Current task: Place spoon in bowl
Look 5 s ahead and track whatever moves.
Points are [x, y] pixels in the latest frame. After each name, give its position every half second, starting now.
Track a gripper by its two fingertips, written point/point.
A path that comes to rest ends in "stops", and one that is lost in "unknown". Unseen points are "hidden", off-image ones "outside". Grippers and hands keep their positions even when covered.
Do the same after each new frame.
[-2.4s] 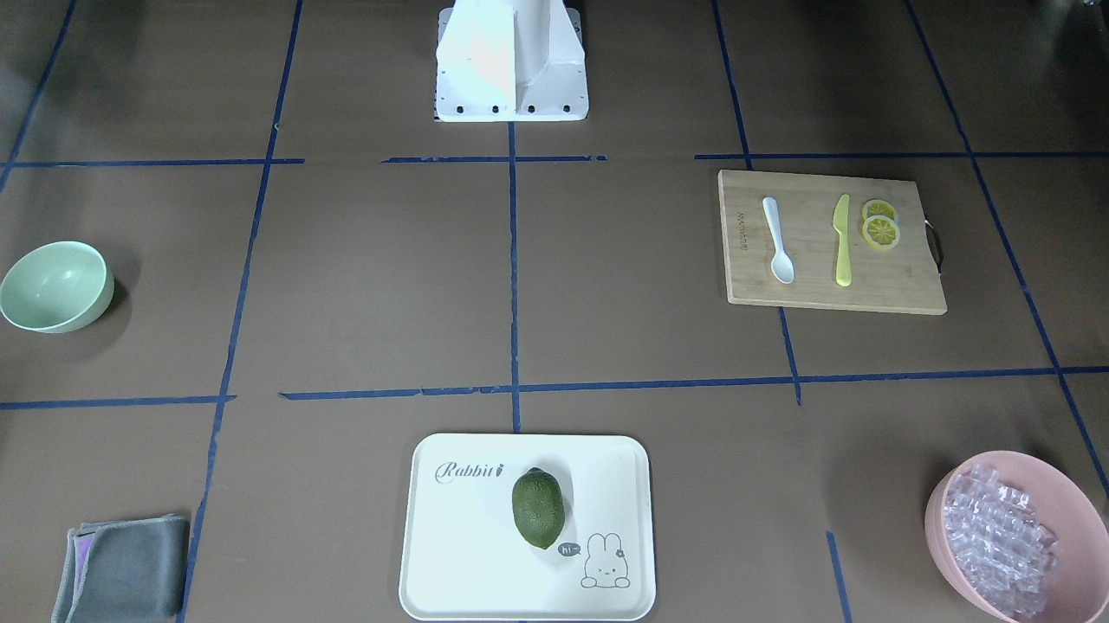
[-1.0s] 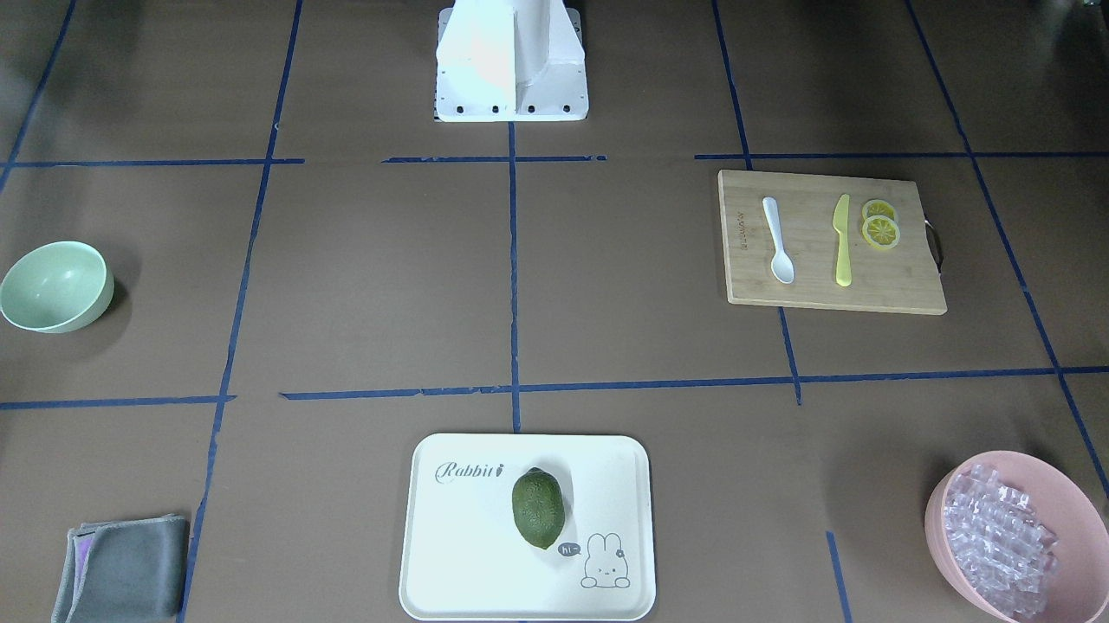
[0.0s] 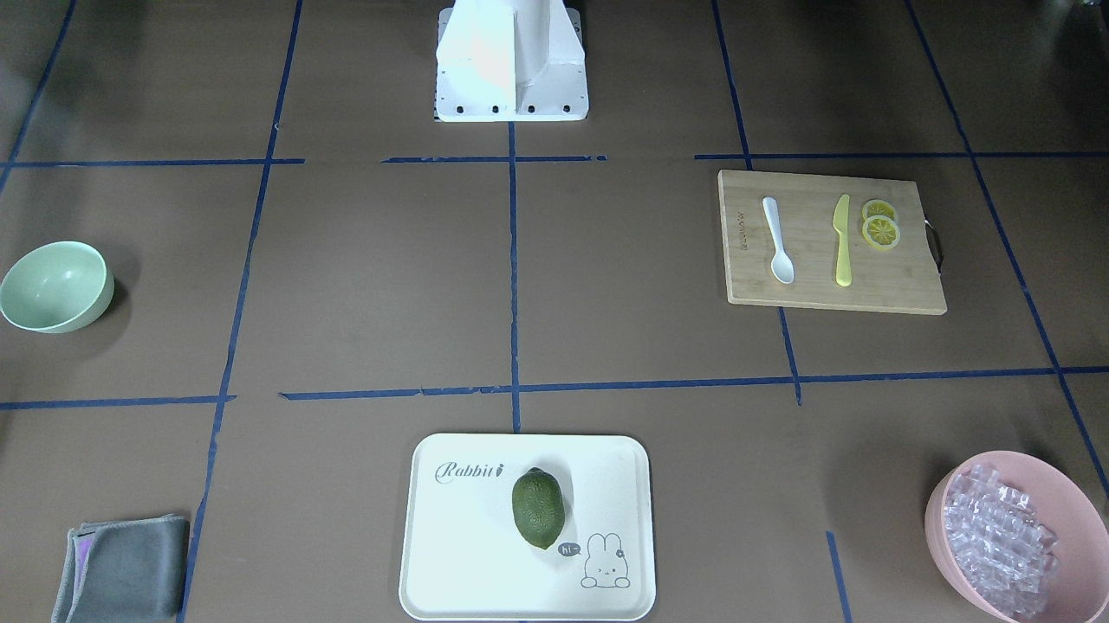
mint green bowl: [57, 287] [57, 287] [57, 287] [59, 288] [61, 290] [80, 285] [141, 266] [203, 247] [291, 231] [469, 227] [505, 237]
robot's right gripper: outside outside [12, 276]/outside [32, 282]/outside [39, 292]/outside [25, 298]/[21, 298] [25, 280]/[22, 280] [58, 247]/[55, 248] [267, 231]/[264, 231] [439, 223]/[436, 223] [480, 249]/[477, 249]

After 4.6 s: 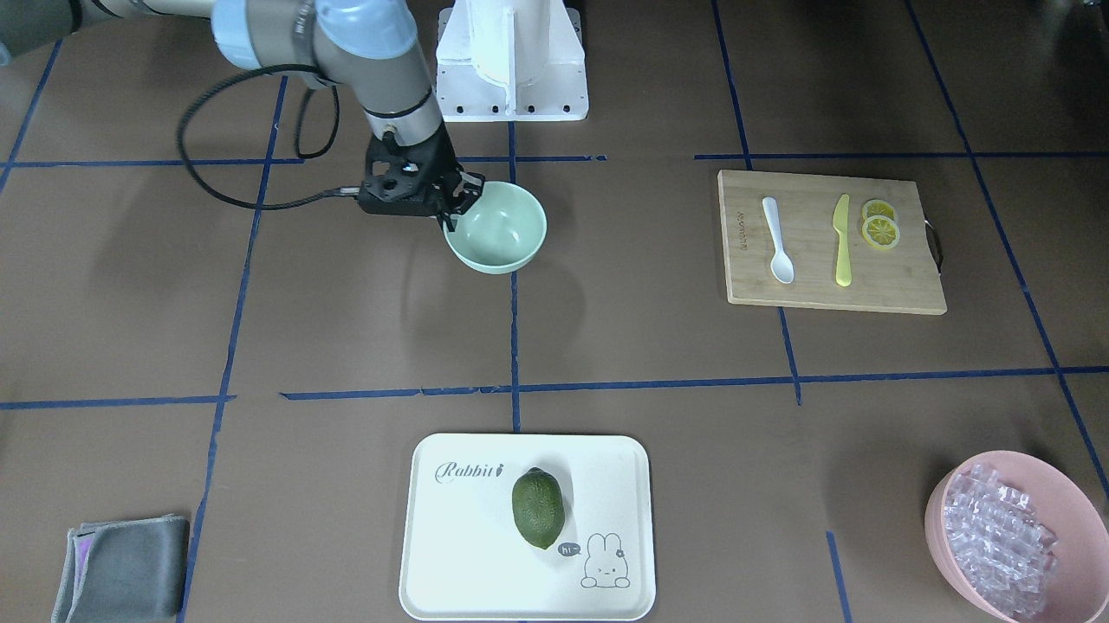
mint green bowl: [496, 227] [507, 238] [517, 250] [520, 257] stops
robot's left gripper: outside outside outside outside outside outside [1056, 204]/[992, 196] [892, 195]/[831, 193] [829, 224]/[773, 224] [813, 242]/[761, 243] [803, 247]/[756, 248]
robot's right gripper: [451, 227]/[448, 227] [480, 251]/[477, 250] [478, 253]/[475, 253] [484, 250]/[470, 250] [504, 245]/[448, 243] [496, 242]/[435, 240] [404, 248]/[335, 246] [223, 277]/[147, 285] [74, 275]/outside [29, 271]/outside [25, 271]/outside

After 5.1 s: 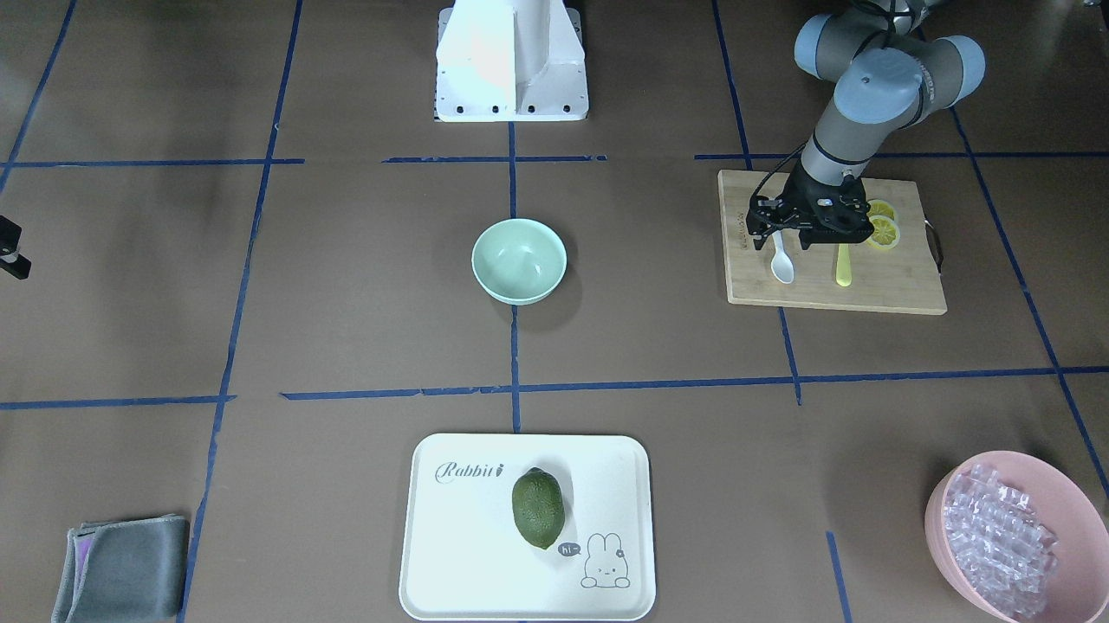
white plastic spoon: [778, 242] [778, 242] [777, 239] [775, 227] [748, 193] [666, 199] [575, 214] [515, 227] [515, 237] [515, 244] [515, 249]
robot's left gripper: [801, 248]/[757, 248] [795, 248]/[760, 249] [781, 248]/[773, 248] [776, 232]/[768, 232] [760, 191]/[750, 192] [650, 175]/[640, 175] [539, 200]/[529, 201] [517, 229]/[507, 229] [518, 234]/[509, 235] [534, 232]/[498, 236] [548, 229]/[488, 235]
robot's right gripper: [24, 272]/outside [20, 272]/outside [18, 272]/outside [15, 272]/outside outside outside outside stops

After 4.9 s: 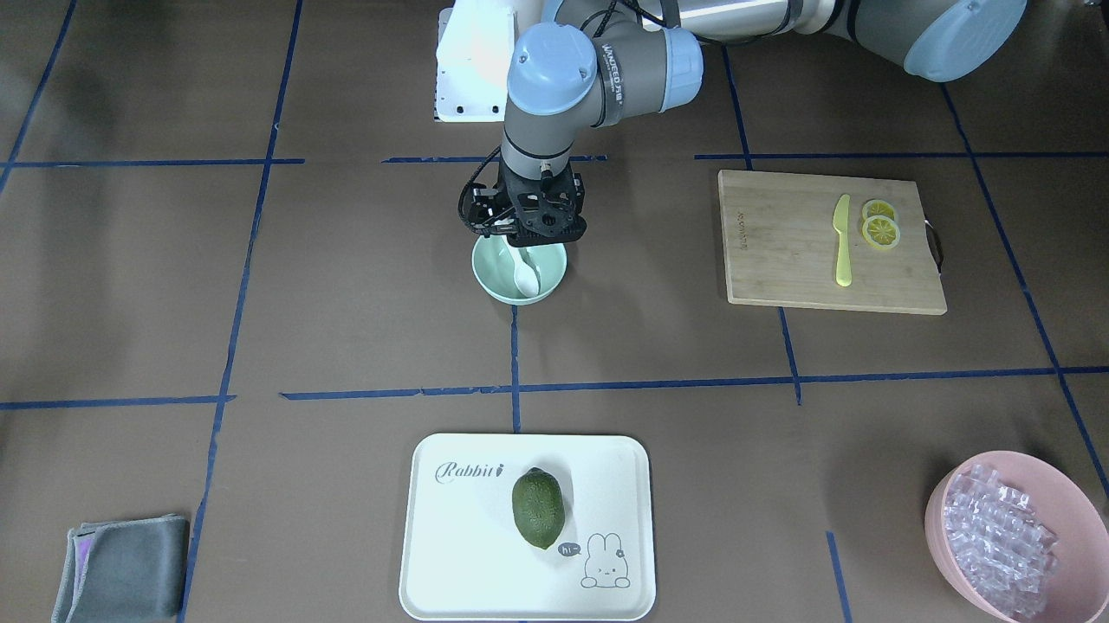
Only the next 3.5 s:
robot's left gripper: [548, 228]/[487, 235] [566, 238]/[504, 246] [711, 233]/[644, 234] [881, 226]/[812, 221] [1077, 208]/[1008, 198] outside outside outside

